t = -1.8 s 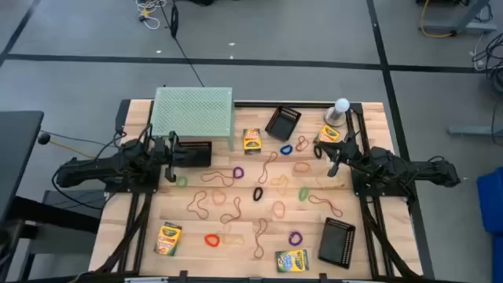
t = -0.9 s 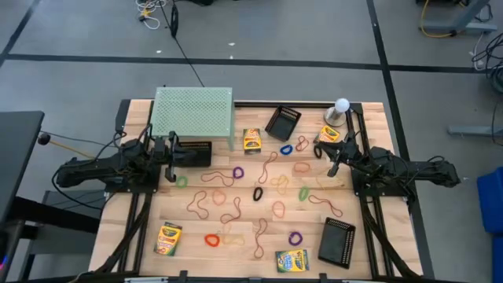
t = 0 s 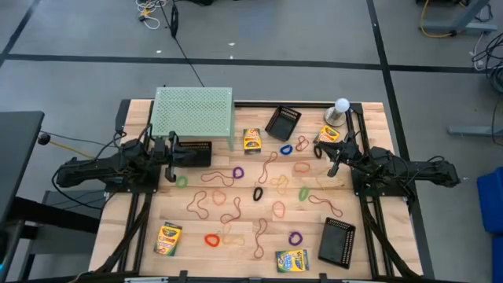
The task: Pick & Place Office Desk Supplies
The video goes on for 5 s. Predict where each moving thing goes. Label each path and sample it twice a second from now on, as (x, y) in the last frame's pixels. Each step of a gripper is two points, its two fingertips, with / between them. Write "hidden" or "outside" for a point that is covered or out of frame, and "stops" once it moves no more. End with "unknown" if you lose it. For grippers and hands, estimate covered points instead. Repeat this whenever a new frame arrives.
robot's left gripper: (196, 153)/(196, 153) (196, 153)/(196, 153) (195, 150)/(195, 151) (190, 147)/(190, 147) (179, 123)/(179, 124) (185, 135)/(184, 135) (219, 155)/(219, 155) (210, 171)/(210, 173) (200, 171)/(202, 179) (198, 166)/(200, 174) (195, 164)/(197, 170)
robot's right gripper: (319, 144)/(320, 142) (319, 144)/(319, 142) (319, 144)/(319, 142) (319, 143)/(320, 141) (322, 139)/(323, 138) (327, 136)/(327, 134) stops

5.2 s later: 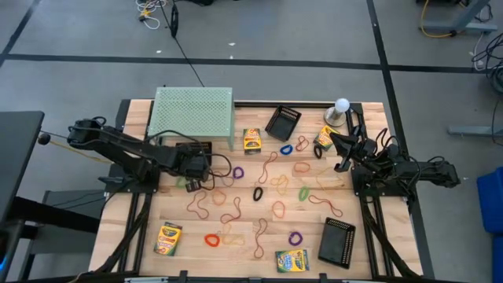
black plastic basket: (193, 155) (191, 160) (191, 167) (193, 170) (194, 174) stops
robot's left gripper: (198, 167)/(199, 169) (207, 173)/(207, 173) (197, 174)/(197, 174) (191, 165)/(192, 165) (204, 174)/(206, 176) (195, 183)/(195, 189) (194, 179)/(194, 180) (189, 186)/(189, 189) (188, 191)/(186, 199) (191, 189)/(190, 195) (191, 188)/(190, 191)
robot's right gripper: (330, 135)/(330, 133) (330, 134)/(331, 133) (331, 134)/(331, 132) (332, 133)/(332, 132) (332, 134)/(333, 132) (332, 134)/(332, 132) (319, 142)/(319, 142) (315, 142)/(315, 141) (308, 146)/(308, 146) stops

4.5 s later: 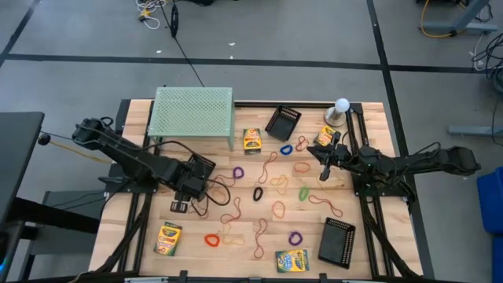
black plastic basket: (196, 175) (196, 174) (196, 174) (196, 173) (196, 173) (200, 168) (223, 148) (212, 114) (181, 86) (187, 91) (179, 96)
robot's left gripper: (191, 189)/(190, 195) (191, 188)/(190, 191) (189, 189)/(188, 196) (191, 184)/(189, 192) (189, 187)/(186, 195) (191, 193)/(191, 193) (221, 176)/(221, 177) (212, 131)/(212, 131) (181, 109)/(181, 110) (189, 113)/(189, 113) (178, 114)/(178, 115)

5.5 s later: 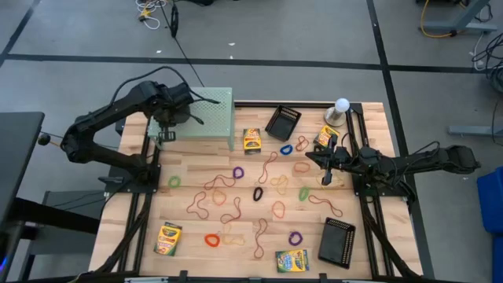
black plastic basket: (174, 105) (169, 105) (167, 105) (167, 105) (164, 105) (161, 105) (161, 105) (161, 105) (161, 105) (161, 105) (165, 108)
robot's left gripper: (170, 121)/(170, 121) (164, 120)/(164, 121) (161, 120)/(161, 122) (160, 118)/(161, 122) (161, 119)/(163, 123) (164, 107)/(167, 109) (159, 112)/(159, 112) (152, 115)/(152, 116) (161, 111)/(161, 112) (169, 113)/(170, 113) (162, 120)/(163, 120)

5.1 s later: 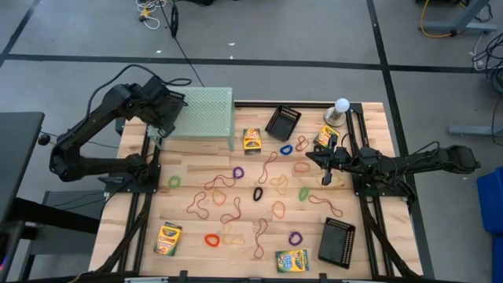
robot's left gripper: (162, 119)/(163, 119) (185, 106)/(185, 106) (183, 102)/(183, 102) (200, 99)/(200, 99) (235, 135)/(235, 136) (241, 132)/(242, 133) stops
robot's right gripper: (305, 154)/(305, 153) (306, 153)/(306, 153) (306, 154)/(306, 153) (306, 152)/(306, 152) (305, 153)/(305, 153) (313, 166)/(313, 165) (326, 191)/(327, 186) (330, 201)/(330, 193) (336, 200)/(336, 199) (340, 204)/(340, 200) (342, 213)/(343, 203)

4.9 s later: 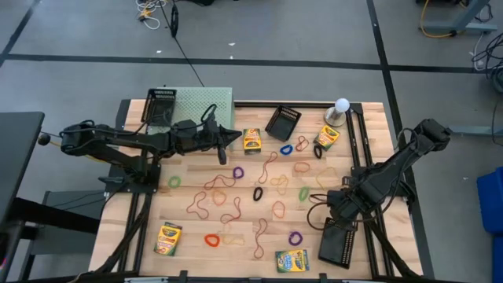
black plastic basket: (336, 243) (336, 243) (336, 243) (324, 247) (272, 215) (248, 195) (242, 193) stops
robot's right gripper: (342, 212)/(343, 202) (338, 220)/(338, 209) (337, 225)/(337, 219) (326, 228)/(326, 228) (275, 194)/(275, 193) (254, 179)/(254, 178) (252, 177)/(253, 173) (275, 174)/(275, 173) (284, 176)/(284, 175) (287, 188)/(287, 188) (290, 189)/(290, 188)

